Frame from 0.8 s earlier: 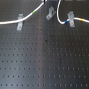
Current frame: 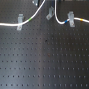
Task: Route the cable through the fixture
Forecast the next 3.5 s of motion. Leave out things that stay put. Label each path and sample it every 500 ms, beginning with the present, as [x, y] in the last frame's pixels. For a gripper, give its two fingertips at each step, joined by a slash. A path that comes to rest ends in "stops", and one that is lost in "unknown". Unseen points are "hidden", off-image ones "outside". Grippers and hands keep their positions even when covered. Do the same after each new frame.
robot gripper: outside outside outside outside outside outside [47, 1]/[47, 0] [46, 3]/[46, 2]

